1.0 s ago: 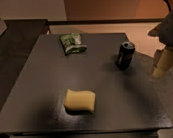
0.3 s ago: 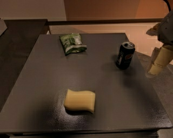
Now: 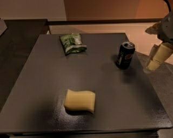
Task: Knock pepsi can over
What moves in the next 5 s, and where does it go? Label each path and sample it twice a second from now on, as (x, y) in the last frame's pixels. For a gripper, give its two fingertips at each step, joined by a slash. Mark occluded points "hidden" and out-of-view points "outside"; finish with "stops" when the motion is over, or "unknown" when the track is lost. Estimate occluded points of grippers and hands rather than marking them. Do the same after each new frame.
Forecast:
dark blue Pepsi can: (125, 56) (125, 56) (125, 56) (125, 56) (125, 55) (124, 53) (123, 52) (122, 49) (120, 46) (121, 48) (122, 50)
robot gripper: (146, 71)/(146, 31) (141, 65)/(142, 29) (137, 61)/(138, 29) (135, 61)/(136, 32) (132, 60)/(133, 35) (127, 59)/(129, 40) (123, 57)/(126, 44) (122, 54)/(124, 41) (120, 51)/(122, 38) (122, 54)/(122, 41) (124, 56)/(123, 45)

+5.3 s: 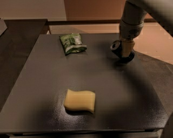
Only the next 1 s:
dark blue Pepsi can: (123, 51) (118, 54) (112, 56)
robot gripper: (125, 57)/(123, 47) (126, 60)/(122, 45) (128, 62)/(122, 43)

